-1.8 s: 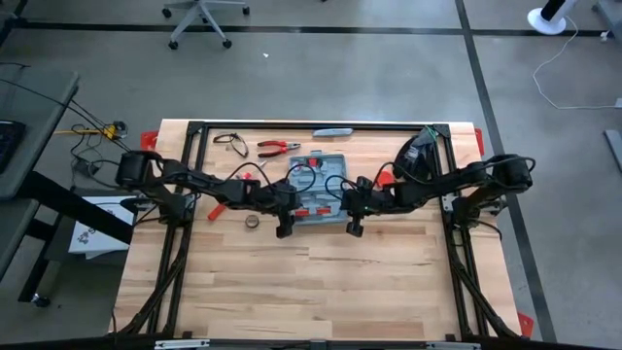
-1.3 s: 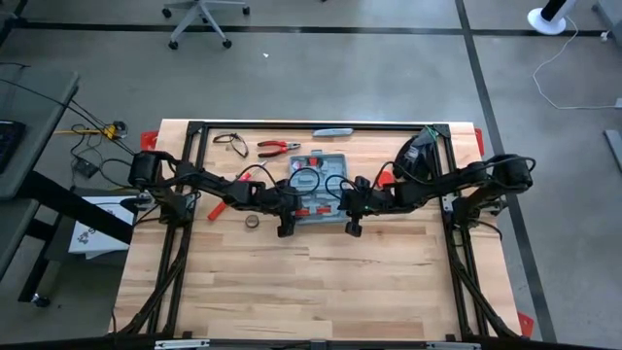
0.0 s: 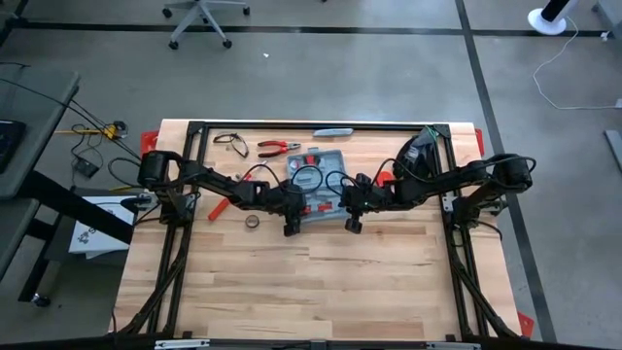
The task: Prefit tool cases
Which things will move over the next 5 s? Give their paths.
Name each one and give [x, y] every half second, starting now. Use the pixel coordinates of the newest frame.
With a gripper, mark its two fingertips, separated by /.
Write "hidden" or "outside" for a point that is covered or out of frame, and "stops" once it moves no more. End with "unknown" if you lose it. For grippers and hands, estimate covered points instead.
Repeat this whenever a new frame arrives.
robot's left gripper: [302, 211]/[302, 213] [305, 205]/[305, 206] [303, 204]/[303, 205] [302, 199]/[303, 208] [301, 204]/[302, 211] [301, 205]/[302, 208] [302, 196]/[302, 198] [294, 194]/[294, 194] [297, 193]/[297, 194] [295, 187]/[298, 198] [290, 179]/[294, 190]

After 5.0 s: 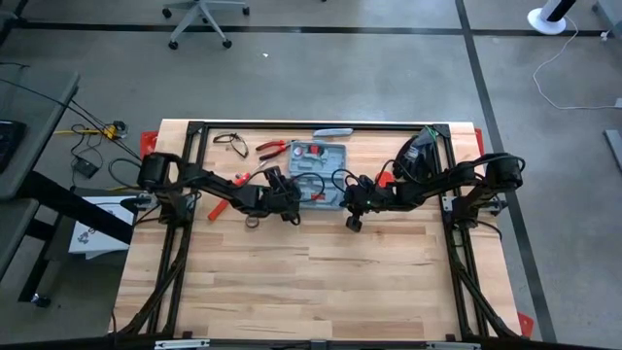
small red bit holder: [318, 196] [318, 194] [318, 194] [318, 194] [311, 200] [309, 205] stops
robot's left gripper: [290, 179]/[294, 189] [289, 174]/[294, 184] [292, 179]/[297, 189] [292, 177]/[294, 182] [293, 181]/[294, 181] [294, 183]/[294, 184] [267, 197]/[267, 197] [260, 202]/[261, 202] [260, 204]/[263, 208] [260, 206]/[263, 210] [262, 197]/[265, 201]

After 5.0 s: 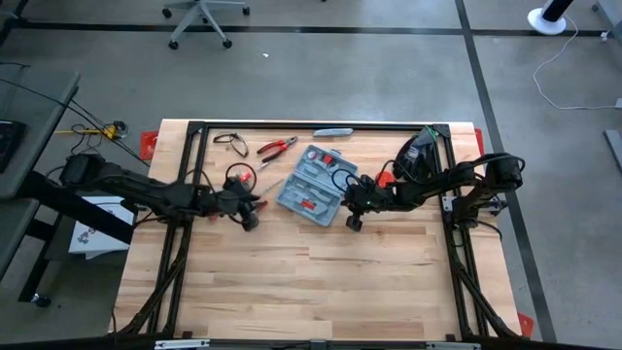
blue-grey plastic tool case: [317, 186] [317, 186] [318, 184] [322, 181] [325, 180] stops
small red bit holder: [308, 205] [308, 205] [311, 204] [317, 200] [322, 199] [323, 199] [325, 199] [327, 198] stops
robot's left gripper: [261, 198]/[264, 203] [290, 202]/[291, 206] [305, 195]/[306, 199] [302, 195]/[303, 198] [311, 195]/[311, 199] [315, 191]/[315, 198] [323, 192]/[323, 203] [323, 193]/[321, 204] [324, 202]/[323, 205] [329, 199]/[329, 199] [322, 195]/[322, 195]
robot's right gripper: [341, 203]/[341, 203] [337, 202]/[337, 202] [331, 211]/[331, 211] [340, 204]/[340, 204] [346, 198]/[346, 198] [342, 199]/[342, 199] [340, 199]/[340, 199] [340, 199]/[340, 199] [343, 201]/[343, 201] [345, 200]/[345, 200] [336, 202]/[336, 200]

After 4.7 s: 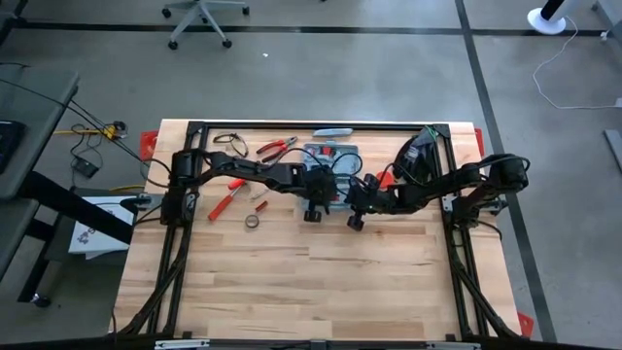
blue-grey plastic tool case: [328, 178] [329, 177] [329, 177] [329, 176] [329, 176] [327, 175] [326, 174] [323, 169] [317, 165] [321, 176] [326, 187]
red and black pliers: [278, 148] [278, 148] [278, 148] [278, 148] [278, 148] [278, 148] [278, 148] [276, 147] [268, 146] [264, 145] [259, 145]
small red bit holder: [330, 198] [331, 199] [331, 199] [331, 198] [330, 197] hidden hidden hidden hidden hidden [333, 212]
robot's left gripper: [329, 197]/[329, 197] [318, 196]/[318, 197] [316, 190]/[317, 196] [313, 189]/[314, 196] [315, 190]/[316, 197] [313, 194]/[315, 200] [311, 193]/[313, 199] [312, 193]/[313, 200] [312, 199]/[313, 206] [314, 205]/[315, 212] [315, 215]/[315, 222]
robot's right gripper: [344, 201]/[344, 201] [335, 202]/[337, 197] [330, 204]/[331, 194] [328, 203]/[329, 192] [328, 203]/[329, 193] [327, 205]/[328, 196] [329, 197]/[329, 195] [333, 187]/[333, 187] [332, 176]/[332, 176] [331, 185]/[331, 185] [337, 205]/[337, 205]

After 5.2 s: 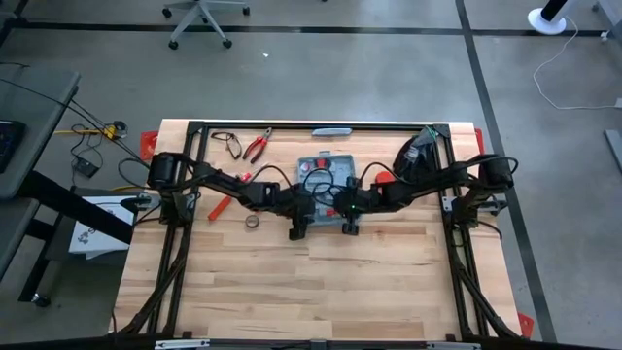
robot's right gripper: [336, 210]/[336, 207] [330, 215]/[330, 204] [329, 212]/[330, 202] [326, 218]/[326, 208] [325, 216]/[327, 207] [324, 212]/[325, 209] [325, 208]/[325, 207] [329, 205]/[329, 205] [329, 212]/[329, 206] stops

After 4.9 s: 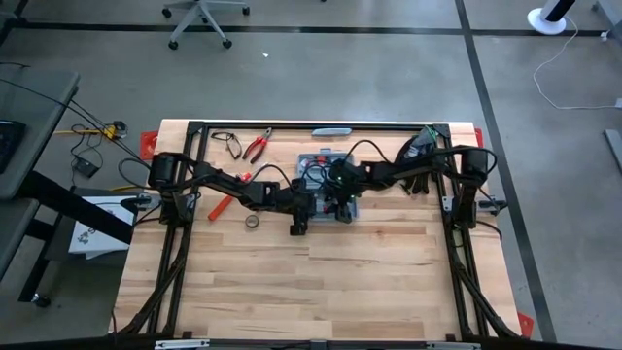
robot's right gripper: [327, 213]/[326, 203] [332, 220]/[330, 211] [333, 221]/[332, 210] [333, 216]/[333, 208] [334, 213]/[334, 210] [337, 205]/[337, 201] [339, 196]/[339, 196] [335, 199]/[337, 194] [332, 199]/[336, 193] [332, 201]/[337, 196] [329, 205]/[333, 200]

